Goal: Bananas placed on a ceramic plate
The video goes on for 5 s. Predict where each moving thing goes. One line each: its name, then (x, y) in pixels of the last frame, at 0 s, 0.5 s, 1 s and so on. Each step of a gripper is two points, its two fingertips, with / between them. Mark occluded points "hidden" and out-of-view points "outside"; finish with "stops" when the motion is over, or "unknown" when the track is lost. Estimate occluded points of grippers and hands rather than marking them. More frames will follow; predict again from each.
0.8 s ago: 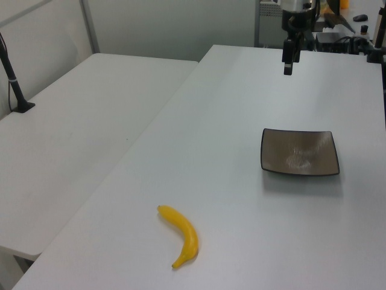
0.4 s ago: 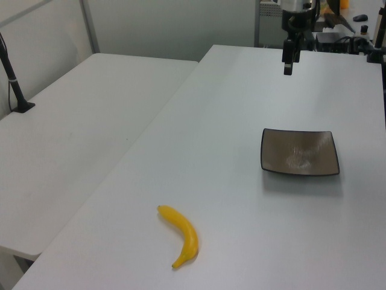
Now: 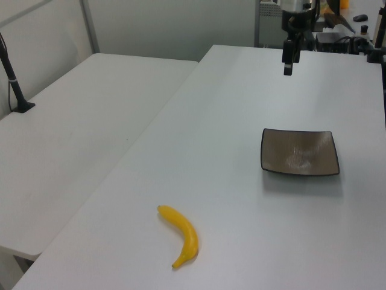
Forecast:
yellow banana: (184, 233) (184, 233) (184, 233) (184, 233) (184, 233) (184, 233) (184, 233) (184, 233) (185, 233) (181, 219) (185, 193)
gripper: (295, 63)/(288, 75) (294, 65)/(287, 77) (291, 68)/(284, 81) (271, 78)/(257, 88) (239, 113)/(218, 121) (214, 146)/(188, 148) (204, 177)/(176, 178) (203, 210)/(175, 214) (201, 225)/(178, 229) (192, 227)/(184, 229) (187, 191)/(178, 192)

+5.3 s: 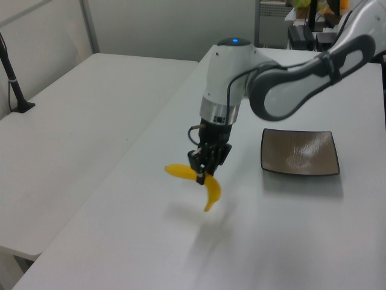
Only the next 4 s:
yellow banana: (198, 181) (243, 148) (282, 117) (300, 132) (303, 144) (302, 150) stops
gripper: (206, 180)/(199, 183) (251, 145)/(246, 150) (290, 113)/(287, 117) (305, 118)/(302, 124) (304, 111)/(298, 125) (286, 99)/(279, 112) (275, 78)/(266, 90) (282, 74)/(274, 86) (287, 72)/(279, 84)

